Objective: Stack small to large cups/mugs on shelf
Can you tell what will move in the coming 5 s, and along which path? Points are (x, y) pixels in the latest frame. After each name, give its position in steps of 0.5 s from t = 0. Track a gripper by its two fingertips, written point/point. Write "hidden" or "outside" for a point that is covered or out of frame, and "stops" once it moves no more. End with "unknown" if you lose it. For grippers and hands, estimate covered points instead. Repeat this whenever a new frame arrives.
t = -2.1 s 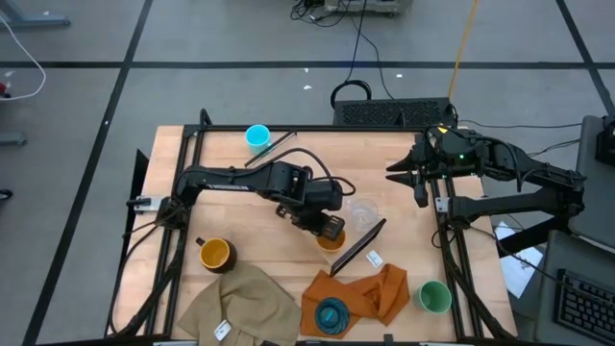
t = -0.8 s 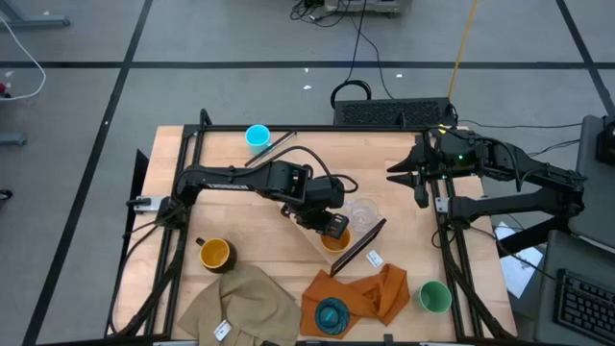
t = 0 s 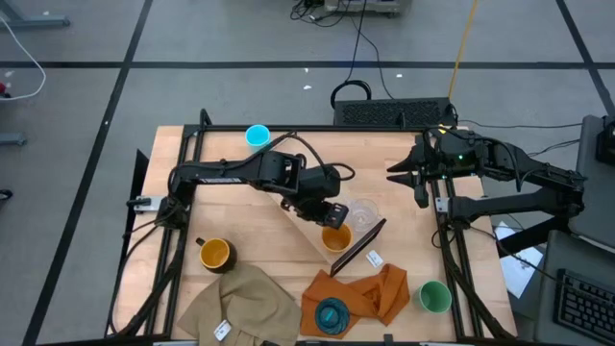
robot's left gripper: (324, 222)/(331, 225) (331, 200)/(337, 203) (294, 159)/(300, 163) (251, 133)/(252, 133) (246, 120)/(249, 122) (234, 98)/(236, 100) (237, 103)/(239, 105) (239, 106)/(241, 108) stops
robot's right gripper: (386, 178)/(387, 172) (386, 178)/(387, 172) (386, 178)/(387, 172) (386, 177)/(386, 170) (381, 169)/(382, 162) (374, 175)/(375, 170) (389, 196)/(389, 191) (412, 239)/(409, 232) (437, 264)/(432, 254) (441, 282)/(437, 270) (437, 291)/(435, 279)

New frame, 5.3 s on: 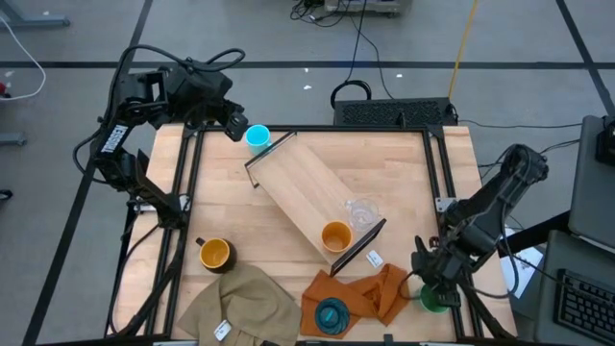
tall green cup: (432, 297) (432, 297) (432, 298) (431, 293) (429, 267) (416, 229) (403, 215) (407, 216) (397, 219) (379, 234) (369, 239)
robot's left gripper: (240, 108)/(242, 110) (241, 110)/(244, 111) (243, 112)/(245, 114) (243, 112)/(245, 113) (243, 111)/(245, 113) (243, 112)/(245, 113) (244, 117)/(246, 119) (248, 114)/(250, 116) (285, 141)/(287, 147) (315, 189)/(323, 206) (332, 217)/(339, 238)
robot's right gripper: (436, 292)/(435, 280) (433, 290)/(432, 278) (434, 288)/(433, 281) (432, 286)/(432, 286) (431, 253)/(431, 253) (426, 214)/(426, 214) (410, 201)/(410, 201) (424, 201)/(424, 201) (411, 200)/(411, 200) (387, 215)/(387, 215) (374, 218)/(374, 218)

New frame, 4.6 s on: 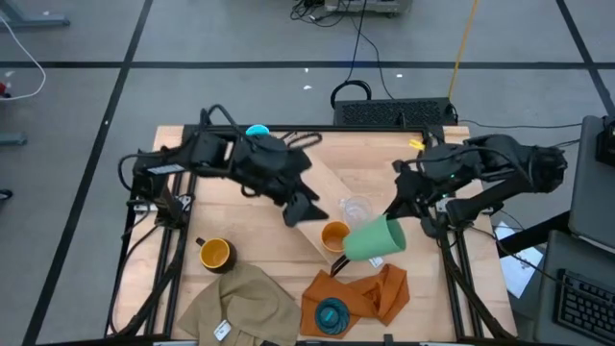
tall green cup: (376, 238) (367, 239) (364, 243) (355, 245) (348, 246) (342, 245) (335, 244) (339, 237) (340, 239) (341, 245) (347, 249)
robot's left gripper: (319, 198)/(328, 217) (333, 220)/(340, 241) (338, 229)/(347, 250) (335, 242)/(343, 262) (334, 246)/(342, 265) (334, 247)/(341, 263) (334, 246)/(342, 264) (334, 245)/(342, 263) (335, 245)/(343, 262) (333, 251)/(341, 266) (332, 262)/(337, 278)
robot's right gripper: (384, 218)/(384, 218) (374, 217)/(374, 217) (370, 220)/(370, 220) (358, 227)/(358, 227) (353, 217)/(353, 217) (345, 222)/(345, 222) (337, 217)/(337, 217) (339, 212)/(339, 212) (341, 217)/(341, 217) (343, 223)/(343, 223) (344, 224)/(344, 224)

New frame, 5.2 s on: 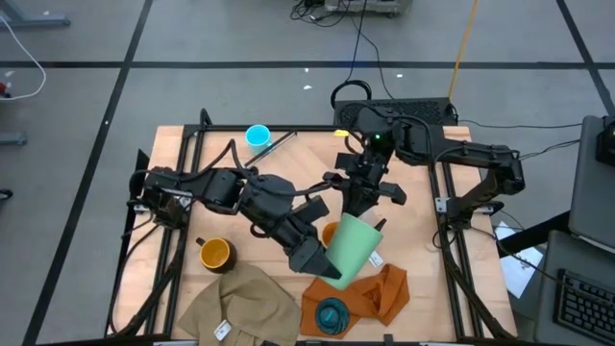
tall green cup: (350, 250) (350, 255) (350, 255) (352, 255) (354, 255) (355, 255) (353, 255) (351, 243) (342, 205) (277, 253) (250, 289)
robot's left gripper: (334, 264)/(339, 278) (335, 269)/(340, 283) (337, 270)/(342, 284) (338, 269)/(343, 283) (340, 270)/(344, 283) (339, 272)/(343, 284) (336, 271)/(341, 285) (334, 259)/(340, 274) (316, 208)/(326, 223) (310, 197)/(315, 204) (303, 183)/(303, 184)
robot's right gripper: (343, 224)/(343, 224) (339, 227)/(339, 227) (339, 227)/(339, 227) (343, 228)/(343, 228) (348, 228)/(340, 226) (351, 220)/(336, 217) (359, 199)/(345, 197) (383, 162)/(368, 159) (408, 144)/(392, 138) stops

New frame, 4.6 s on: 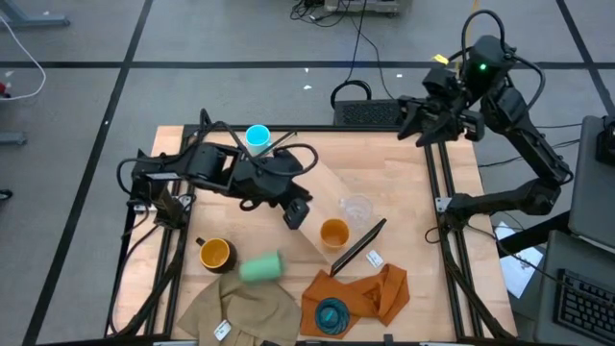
tall green cup: (261, 267) (247, 295) (265, 302) (266, 301) (266, 301) (266, 301) hidden hidden (266, 301) stops
robot's left gripper: (308, 193)/(311, 197) (302, 186)/(302, 186) (300, 193)/(300, 193) (294, 228)/(294, 229) (271, 283)/(272, 284) (259, 294)/(268, 306) (270, 283)/(266, 302) (249, 282)/(242, 297) (255, 280)/(242, 300) (261, 275)/(247, 298) (266, 277)/(249, 299)
robot's right gripper: (416, 145)/(400, 139) (411, 146)/(395, 141) (403, 172)/(391, 167) (404, 189)/(393, 185) (404, 201)/(395, 198) (418, 204)/(407, 199) (428, 202)/(417, 199) (424, 194)/(414, 192) (424, 194)/(414, 192) (424, 191)/(414, 189) (430, 189)/(419, 188)

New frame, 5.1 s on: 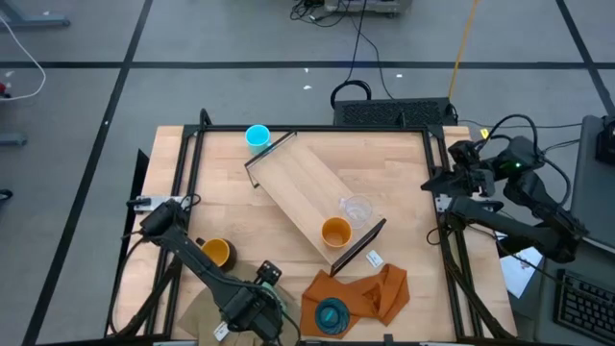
tall green cup: (266, 301) (266, 301) (269, 300) hidden hidden hidden hidden (276, 295) (278, 284) (283, 264) (287, 241)
robot's left gripper: (266, 279)/(249, 301) (263, 277)/(244, 296) (275, 284)/(257, 304) (271, 282)/(253, 302) (270, 282)/(257, 299) (271, 280)/(260, 299) (268, 278)/(260, 298) (266, 273)/(260, 294) (268, 266)/(265, 289) (267, 256)/(274, 280) (269, 232)/(284, 252)
robot's right gripper: (431, 189)/(421, 188) (441, 190)/(429, 189) (439, 189)/(428, 188) (439, 186)/(428, 186) (439, 186)/(428, 186) (439, 186)/(428, 186) (439, 186)/(428, 186) (438, 186)/(428, 186) (439, 187)/(428, 186) (442, 194)/(430, 192) (443, 196)/(431, 194)

